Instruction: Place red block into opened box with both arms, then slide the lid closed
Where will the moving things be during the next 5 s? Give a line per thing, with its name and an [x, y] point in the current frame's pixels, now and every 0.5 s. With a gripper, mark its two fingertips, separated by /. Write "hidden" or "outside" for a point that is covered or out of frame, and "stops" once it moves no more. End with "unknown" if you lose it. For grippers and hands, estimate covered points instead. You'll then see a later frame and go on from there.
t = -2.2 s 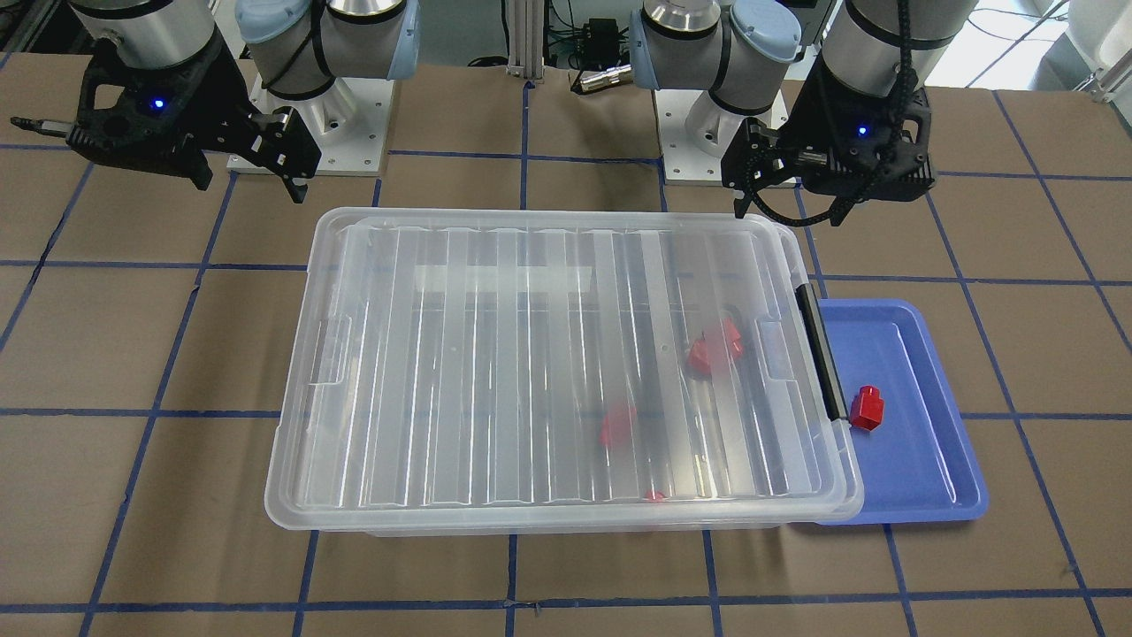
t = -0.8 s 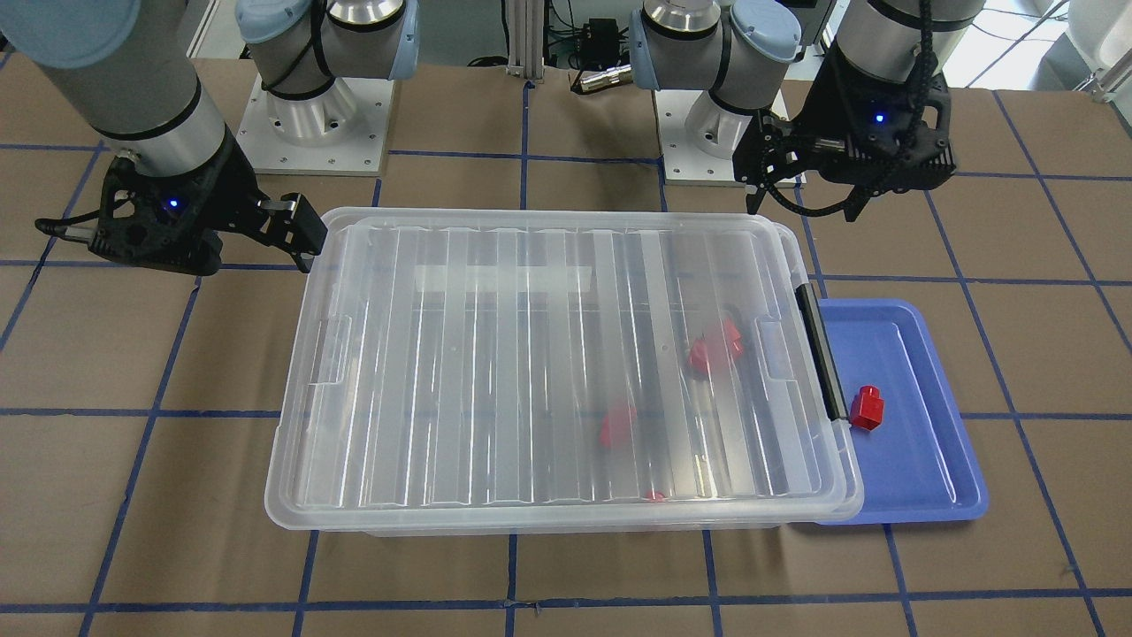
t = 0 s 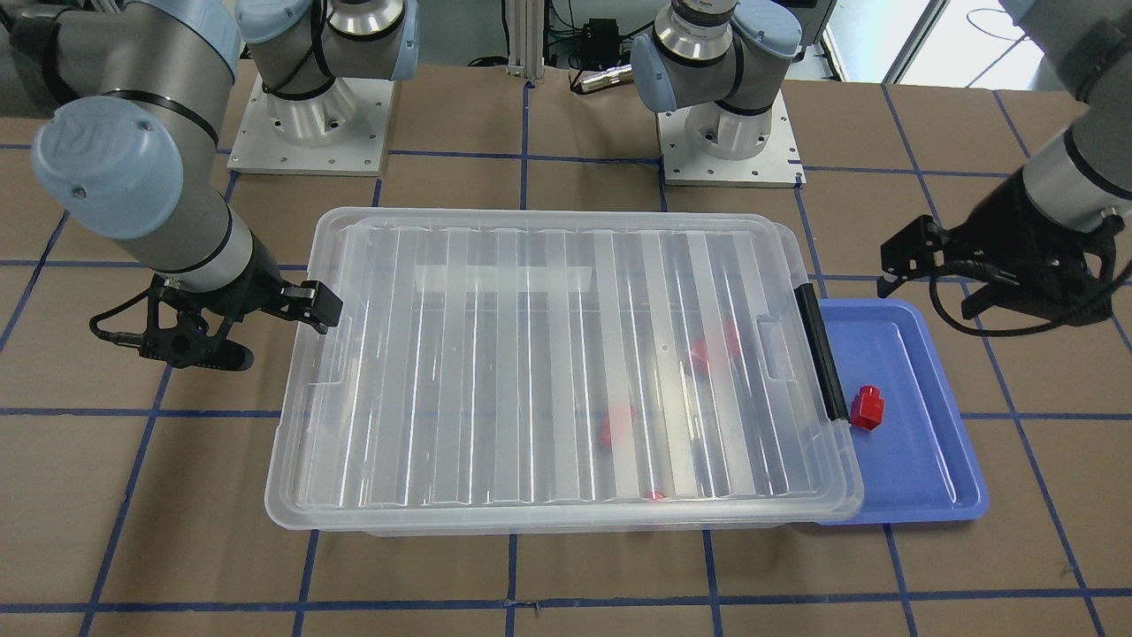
red block: [867, 407] [867, 407] [867, 407] [867, 407] [867, 407] [867, 407] [895, 406] [925, 404] [929, 399] [833, 378] [761, 370]
clear plastic lid: [559, 359] [547, 360] [533, 361] [474, 363] [419, 364] [398, 363] [387, 362] [377, 361] stops
robot's left gripper: [956, 311]/[879, 291] [975, 391]/[911, 367] [928, 415]/[871, 385] [907, 417]/[851, 388] [894, 418]/[840, 390] [887, 418]/[834, 390] [879, 420]/[839, 398] [898, 420]/[875, 409] [947, 400]/[920, 386] [831, 372]/[802, 362] [750, 374]/[723, 367]
robot's right gripper: [321, 324]/[245, 312] [320, 335]/[245, 323] [297, 343]/[220, 329] [235, 349]/[154, 333] [176, 347]/[91, 333] [145, 346]/[55, 332] [126, 343]/[33, 331] [119, 342]/[26, 329] [117, 328]/[22, 315] [127, 274]/[29, 260] [128, 264]/[32, 250]

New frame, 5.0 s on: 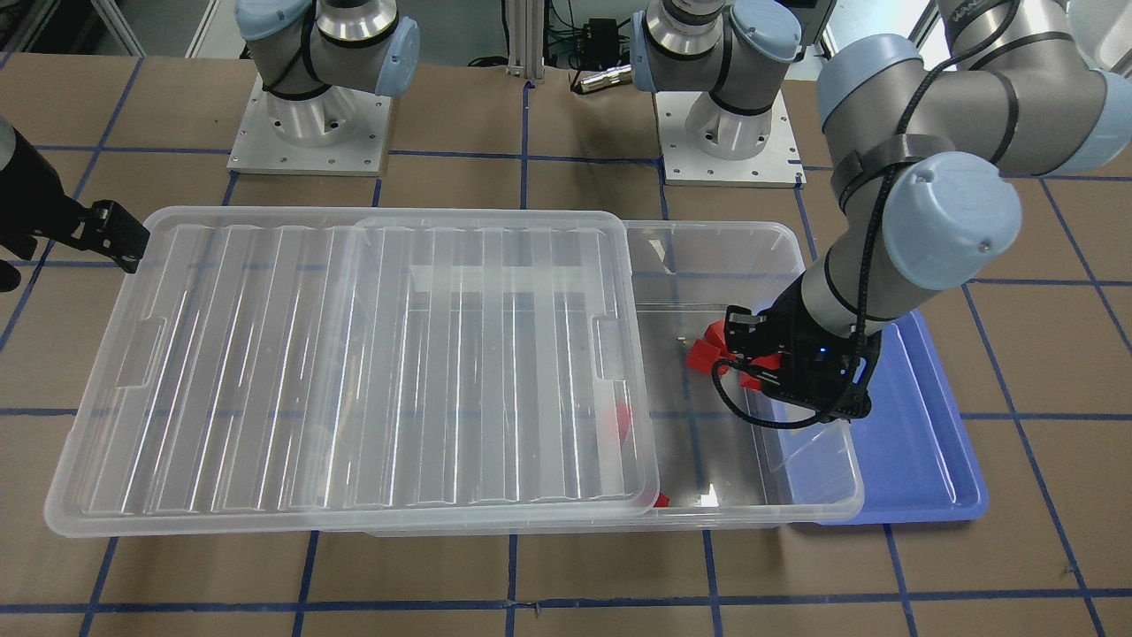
red block: [759, 370] [738, 376] [718, 383] [701, 389] [697, 395] stops
robot's left gripper: [749, 374]/[722, 367] [729, 390]/[703, 384] [713, 390]/[689, 387] [708, 388]/[685, 385] [717, 397]/[682, 392] [731, 387]/[683, 381] [764, 334]/[698, 325] [817, 262]/[733, 252] [843, 218]/[751, 208] [829, 213]/[737, 200] [838, 208]/[746, 196]
robot's right gripper: [128, 264]/[31, 250] [129, 262]/[33, 248] [129, 262]/[33, 248] [128, 263]/[32, 249] [127, 263]/[31, 249] [128, 262]/[32, 248] [125, 264]/[29, 251] [83, 281]/outside [64, 324]/outside [61, 342]/outside [79, 344]/outside

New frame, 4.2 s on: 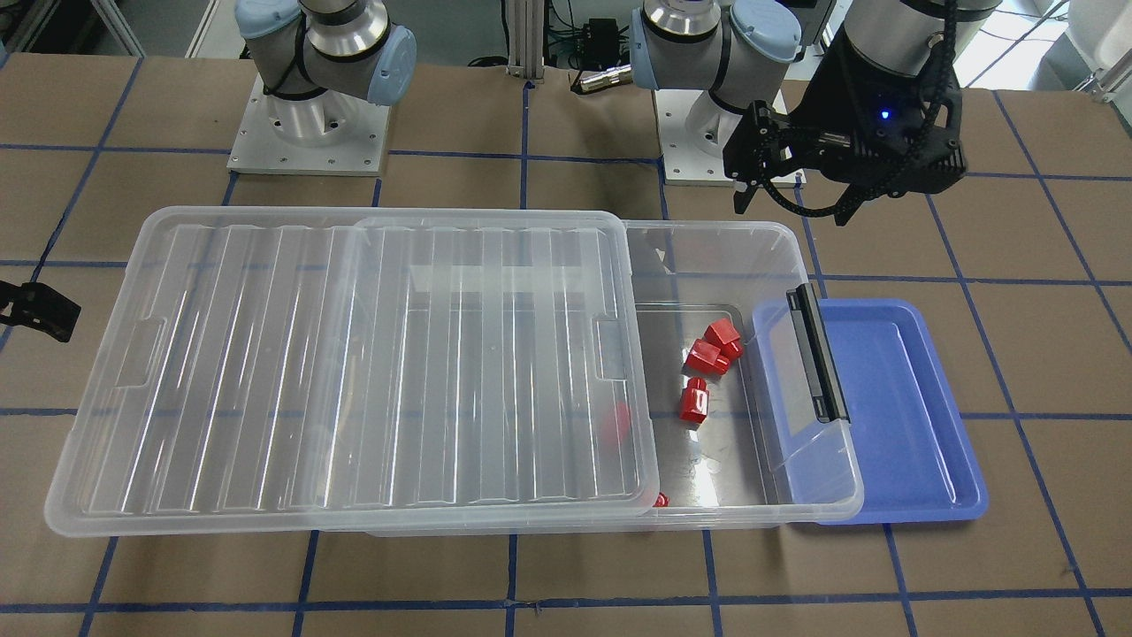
clear plastic lid: [368, 361] [368, 361] [368, 361] [377, 361] [395, 361] [442, 361] [496, 361] [537, 361] [553, 360] [561, 359] [562, 359]
robot's right gripper: [62, 332]/outside [67, 344]/outside [83, 343]/outside [101, 344]/[17, 335] [131, 342]/[51, 334] [166, 346]/[89, 336] [224, 351]/[148, 337] [275, 352]/[199, 336] [287, 350]/[210, 335] [289, 349]/[213, 335] [233, 333]/[146, 315]

